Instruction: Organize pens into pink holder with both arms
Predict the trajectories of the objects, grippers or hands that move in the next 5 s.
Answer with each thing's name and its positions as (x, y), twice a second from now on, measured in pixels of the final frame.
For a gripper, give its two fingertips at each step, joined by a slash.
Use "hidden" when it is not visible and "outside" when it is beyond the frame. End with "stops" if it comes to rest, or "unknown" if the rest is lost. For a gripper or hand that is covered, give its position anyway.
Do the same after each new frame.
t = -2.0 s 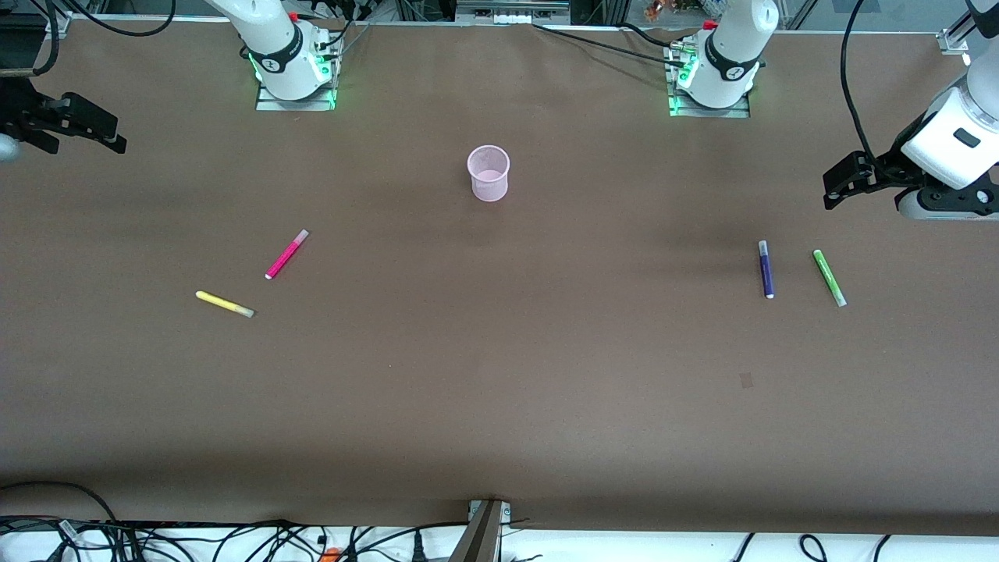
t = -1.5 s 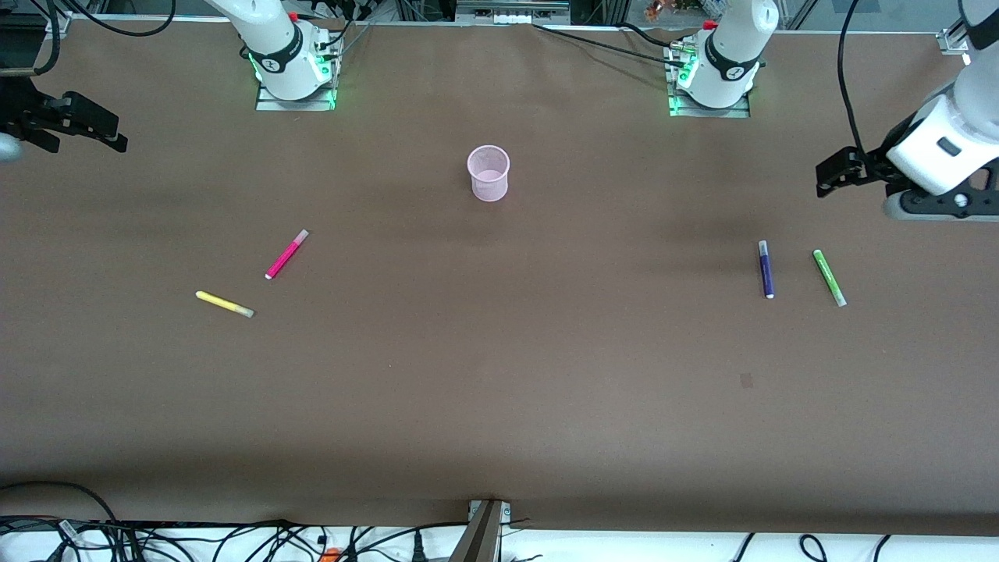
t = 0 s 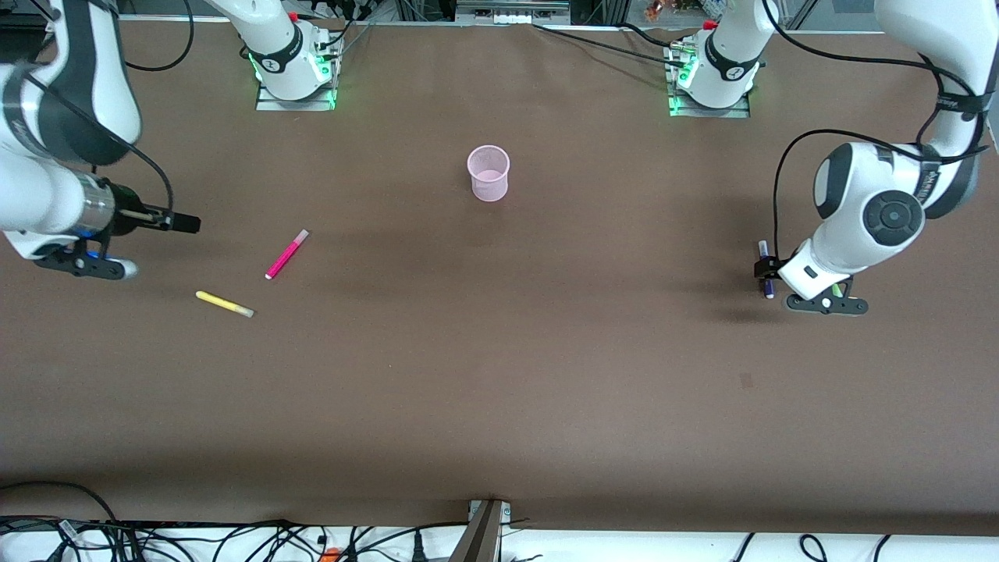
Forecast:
pink pen: (287, 254) (287, 254) (287, 254) (287, 254) (287, 254) (287, 254) (287, 253) (285, 241) (273, 225) stops
dark purple pen: (765, 269) (765, 269) (765, 269) (765, 269) (769, 273) (712, 257) (634, 235) (530, 199) (473, 167) stops
robot's left gripper: (761, 278)/(807, 282) (748, 277)/(790, 281) (746, 285)/(781, 289) (752, 287)/(771, 289) (762, 293)/(770, 294) (741, 284)/(750, 286) (621, 257)/(629, 261) (519, 209)/(524, 216) (453, 167)/(457, 175) (445, 152)/(448, 160) (451, 164)/(454, 172)
robot's right gripper: (148, 217)/(197, 227) (210, 249)/(252, 261) (237, 276)/(275, 288) (246, 276)/(280, 291) (253, 265)/(283, 285) (257, 262)/(284, 282) (270, 270)/(280, 277) (267, 259)/(273, 263) (255, 243)/(261, 248) stops

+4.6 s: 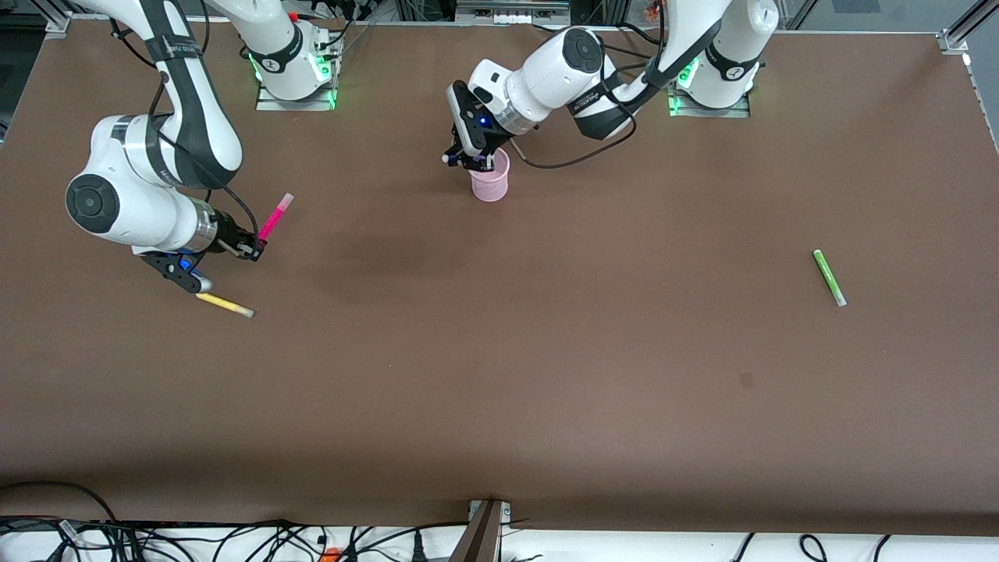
pink pen: (272, 222) (272, 222) (272, 222) (313, 209) (385, 189) (430, 180) (450, 183) (461, 174) (466, 172) (469, 171) (477, 170)
dark purple pen: (467, 161) (471, 170) (483, 168) stops
robot's left gripper: (448, 155)/(451, 163) (451, 165)/(454, 173) (447, 148)/(456, 180) (476, 157)/(496, 200) (571, 195)/(598, 234) (701, 240)/(742, 268) (825, 227)/(883, 240) (878, 234)/(944, 234) (869, 210)/(937, 211) stops
robot's right gripper: (255, 241)/(262, 245) (255, 241)/(262, 245) (254, 241)/(261, 246) (288, 225)/(294, 231) (359, 201)/(364, 208) (406, 185)/(411, 192) (429, 189)/(434, 196) (445, 177)/(449, 183) (445, 171)/(449, 178) (451, 168)/(455, 174) (456, 163)/(460, 169)

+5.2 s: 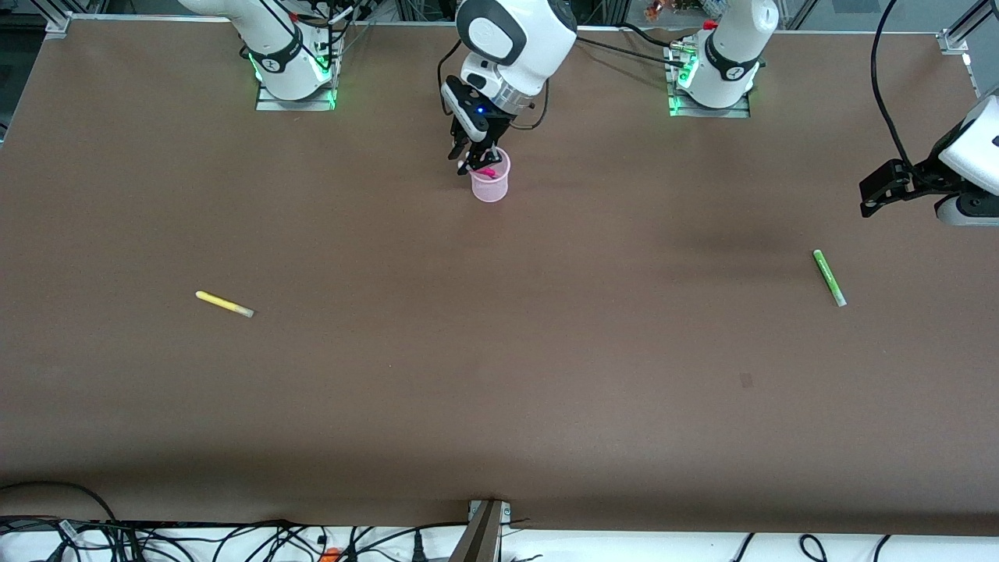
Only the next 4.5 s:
robot's right gripper: (453, 160)/(461, 172) (438, 145)/(457, 174) (341, 129)/(374, 162) (197, 147)/(255, 169) (161, 183)/(223, 179) (150, 192)/(211, 188) (144, 204)/(205, 201) (143, 208)/(203, 205) (131, 208)/(190, 207) (129, 208)/(188, 207)

